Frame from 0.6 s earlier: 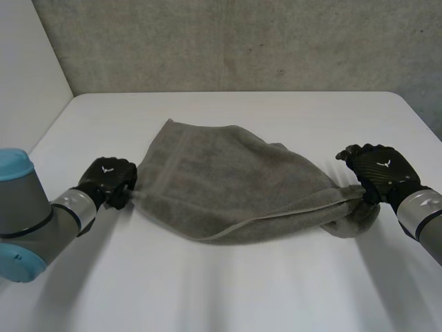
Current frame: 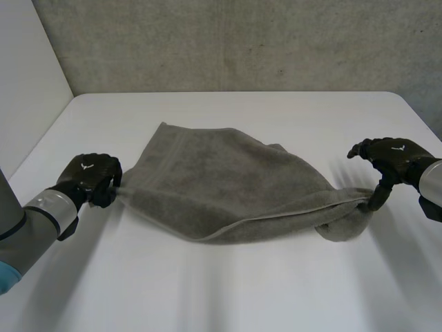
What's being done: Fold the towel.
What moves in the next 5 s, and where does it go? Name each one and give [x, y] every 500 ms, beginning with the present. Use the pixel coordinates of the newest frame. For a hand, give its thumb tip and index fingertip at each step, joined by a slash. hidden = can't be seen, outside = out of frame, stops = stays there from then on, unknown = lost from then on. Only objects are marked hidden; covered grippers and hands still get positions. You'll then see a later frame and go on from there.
gray towel: [233, 188] [246, 169] [260, 150] [266, 132] [245, 123] [224, 113] [215, 78] [214, 25] [222, 137] [232, 151] [240, 160]
left hand: [113, 196]/[117, 184] [111, 168]/[115, 156] [108, 139]/[112, 128] [106, 116]/[110, 105] outside outside outside [79, 11]/[86, 3] [97, 135]/[100, 124] [94, 143]/[98, 129] [111, 150]/[115, 131]
right hand: [371, 209]/[348, 157] [368, 160]/[350, 121] [365, 112]/[351, 84] [365, 70]/[355, 52] [379, 56]/[369, 35] [394, 42]/[383, 17] [377, 34]/[368, 11] [340, 30]/[336, 12] [360, 144]/[346, 126] [381, 135]/[371, 118] [362, 135]/[355, 118]

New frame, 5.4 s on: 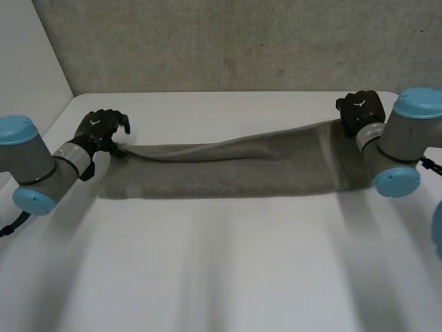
gray towel: [246, 167] [244, 168] [243, 169] [240, 170] [236, 173] [233, 175] [266, 187] [257, 193] [253, 195] stops
left hand: [124, 155]/[128, 133] [122, 169]/[127, 138] [120, 182]/[126, 143] [125, 192]/[132, 148] [139, 197]/[149, 152] [153, 203]/[166, 156] [150, 199]/[163, 152] [163, 152]/[168, 97] [202, 180]/[208, 126] [218, 193]/[225, 141] [227, 197]/[233, 145]
right hand: [347, 135]/[341, 118] [356, 152]/[349, 136] [364, 169]/[357, 154] [358, 184]/[349, 167] [328, 195]/[318, 170] [299, 205]/[287, 173] [335, 209]/[322, 187] [244, 238]/[225, 218] [264, 218]/[247, 164] [279, 205]/[265, 144] [284, 198]/[271, 138]

